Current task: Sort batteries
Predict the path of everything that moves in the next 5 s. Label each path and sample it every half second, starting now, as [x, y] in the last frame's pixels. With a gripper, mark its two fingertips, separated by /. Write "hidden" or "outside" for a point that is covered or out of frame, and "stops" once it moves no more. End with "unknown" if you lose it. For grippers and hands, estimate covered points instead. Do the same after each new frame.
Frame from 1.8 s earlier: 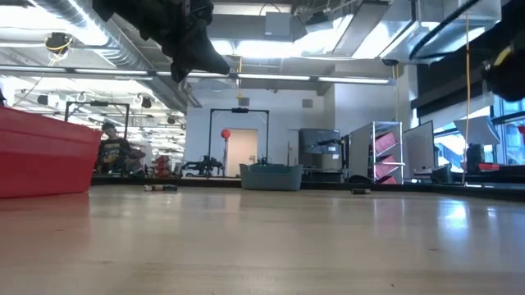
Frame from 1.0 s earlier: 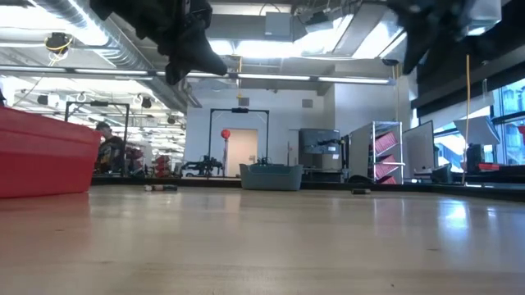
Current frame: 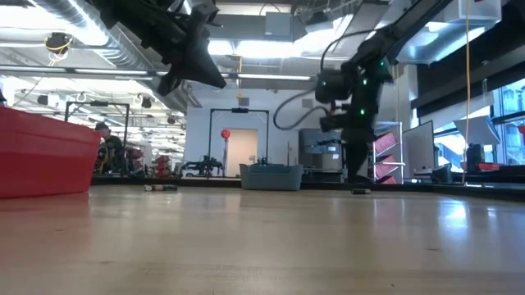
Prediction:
robot's left gripper: [224, 86]/[224, 85] [223, 88]/[224, 88] [224, 85]/[224, 85] [224, 84]/[224, 83] [225, 82]/[225, 82] [209, 81]/[209, 81] stops
robot's right gripper: [349, 177]/[351, 175] [361, 197]/[358, 194] [366, 197]/[366, 197] [373, 138]/[372, 139] [447, 57]/[447, 58] outside outside outside outside [523, 69]/outside outside

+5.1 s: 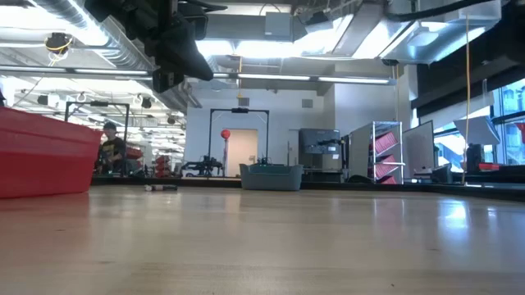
dark battery with silver end: [148, 188] [148, 188] [148, 188] [148, 188] [145, 187] [149, 163] [202, 83] hidden hidden [254, 13] [246, 14]
robot's left gripper: [210, 77]/[210, 77] [208, 80]/[208, 80] [150, 143]/[152, 143] [143, 179]/[160, 178] [141, 191]/[150, 192] [137, 176]/[138, 176] [218, 62]/[218, 61] outside [253, 2]/outside [252, 4]/[252, 2] [252, 6]/[252, 3]
robot's right gripper: outside outside [314, 108]/[315, 109] [310, 111]/[311, 112] [311, 112]/[311, 112] [320, 80]/[320, 81] [275, 41]/[275, 43] outside outside/[241, 2] outside/[242, 15] [242, 10]/[242, 13]

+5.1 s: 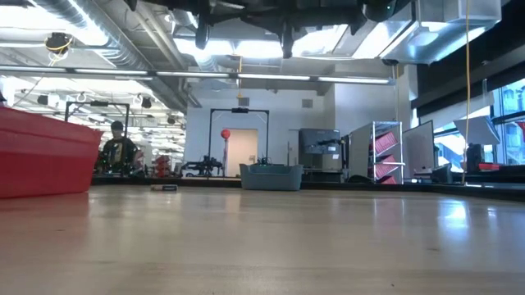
robot's left gripper: [251, 10]/[252, 5] [231, 38]/[236, 24] [198, 13]/outside outside outside outside outside outside outside [160, 85]/[167, 81] [152, 148]/[162, 147]
robot's right gripper: [242, 15]/[243, 18] [288, 37]/[289, 39] [354, 26]/[355, 27] outside outside outside outside outside [455, 28]/[461, 40] [356, 72]/[361, 76] [350, 95]/[353, 99]

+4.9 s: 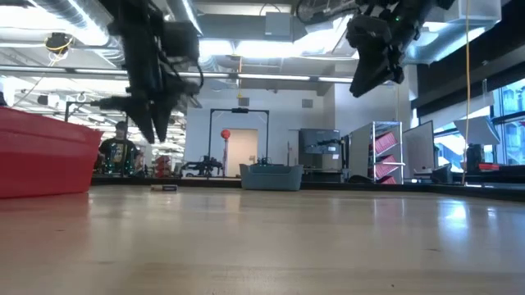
black and copper battery: [166, 188] [166, 188] [166, 188] [168, 188] [171, 188] [202, 147] [263, 41] [271, 32] [286, 27] [377, 32] hidden
robot's left gripper: [154, 140]/[162, 139] [157, 169]/[174, 167] [151, 189]/[165, 191] [161, 189]/[174, 190] [170, 190]/[171, 190] [197, 153]/[198, 152] [264, 49]/[264, 48] [269, 33]/[269, 31] [268, 36]/[269, 31] [252, 71]/[258, 56] [250, 74]/[257, 59]
robot's right gripper: [351, 92]/[354, 96] [341, 104]/[344, 107] [342, 105]/[345, 108] [342, 105]/[345, 108] [342, 105]/[345, 108] [328, 93]/[331, 97] [287, 30]/[290, 46] [262, 12]/[262, 33] [265, 25]/[265, 28] [365, 0]/[364, 4] outside

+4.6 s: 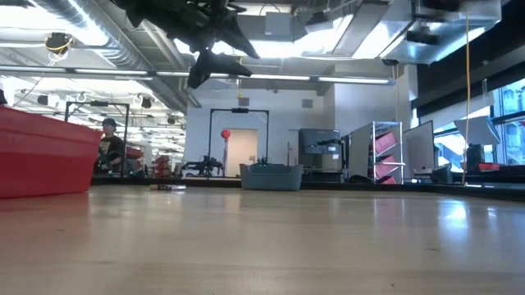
slim black and copper battery: [161, 188] [161, 188] [161, 188] [161, 188] [161, 188] [163, 182] [199, 94] [275, 64] [356, 44] [416, 29] hidden
robot's left gripper: [250, 73]/[257, 58] [250, 74]/[256, 59] [250, 75]/[256, 60] [210, 118]/[220, 110] [151, 173]/[159, 173] [149, 192]/[150, 193] [187, 117]/[188, 116] [249, 8]/[249, 7] [241, 35]/[243, 25] [214, 71]/[219, 59] [214, 72]/[219, 60]
robot's right gripper: outside outside outside outside [407, 31]/[414, 42] [385, 23]/[390, 35] [279, 21]/[281, 34] outside/[240, 10] outside outside outside

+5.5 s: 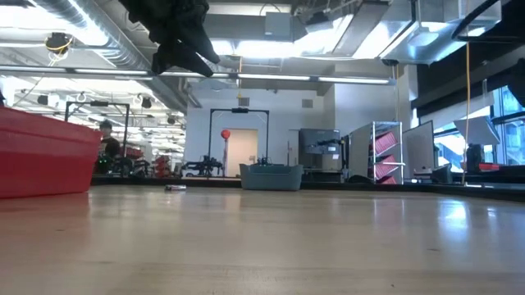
silver battery: [176, 188] [176, 188] [176, 188] [175, 188] [174, 153] [150, 92] [56, 32] hidden hidden hidden hidden
robot's left gripper: [211, 74]/[217, 63] [203, 88]/[211, 80] [170, 144]/[184, 143] [172, 190]/[178, 192] [170, 188]/[170, 188] [169, 93]/[169, 92] [48, 37]/[48, 36] outside [9, 141]/[9, 141] outside/[0, 134] [114, 30]/[121, 15]
robot's right gripper: outside outside [415, 11]/[418, 28] [390, 24]/[394, 38] [386, 30]/[389, 42] [354, 42]/[357, 53] [326, 42]/[329, 54] [327, 39]/[330, 52] [327, 37]/[330, 51] [327, 30]/[329, 44] outside

